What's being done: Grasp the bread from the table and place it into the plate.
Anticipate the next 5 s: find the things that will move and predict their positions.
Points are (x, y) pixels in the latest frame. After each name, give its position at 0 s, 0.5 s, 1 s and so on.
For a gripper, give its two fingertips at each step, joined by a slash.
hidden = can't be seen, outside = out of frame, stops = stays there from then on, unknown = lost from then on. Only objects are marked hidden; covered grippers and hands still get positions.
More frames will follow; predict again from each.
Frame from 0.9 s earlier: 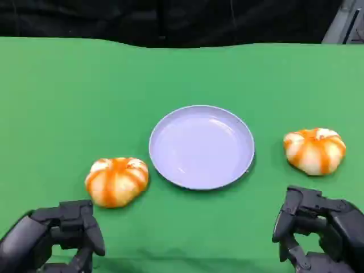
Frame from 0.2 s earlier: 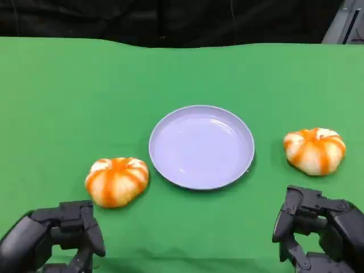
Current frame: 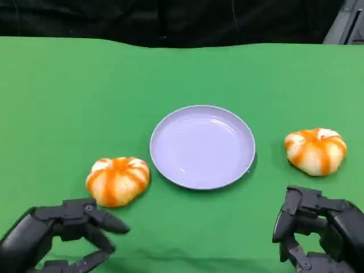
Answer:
orange-striped bread bun: (117, 182) (117, 182) (117, 182) (117, 182) (117, 182) (117, 180) (116, 178) (115, 176) (118, 134) (166, 117) (183, 141)
left gripper: (111, 250)/(128, 230) (125, 227)/(135, 180) (136, 212)/(140, 152) (136, 207)/(135, 153) (132, 203)/(131, 154) (133, 197)/(131, 155) (135, 190)/(132, 155) (137, 184)/(133, 155) (141, 143)/(136, 121) (188, 127)/(188, 103) (189, 147)/(200, 110)
right gripper: (285, 238)/(275, 241) (285, 239)/(275, 242) (285, 239)/(275, 242) (285, 240)/(275, 243) (285, 242)/(275, 245) (286, 243)/(276, 246) (286, 243)/(276, 247) (287, 244)/(276, 247) stops

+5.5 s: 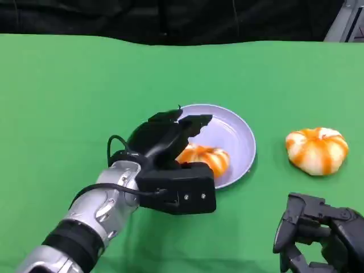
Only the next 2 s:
left gripper: (191, 168)/(211, 117) (185, 164)/(208, 101) (156, 150)/(183, 128) (109, 201)/(117, 199) (80, 232)/(77, 242)
right gripper: (286, 247)/(275, 251) (285, 247)/(275, 251) (282, 243)/(271, 247) (286, 239)/(275, 242) (289, 236)/(278, 238)

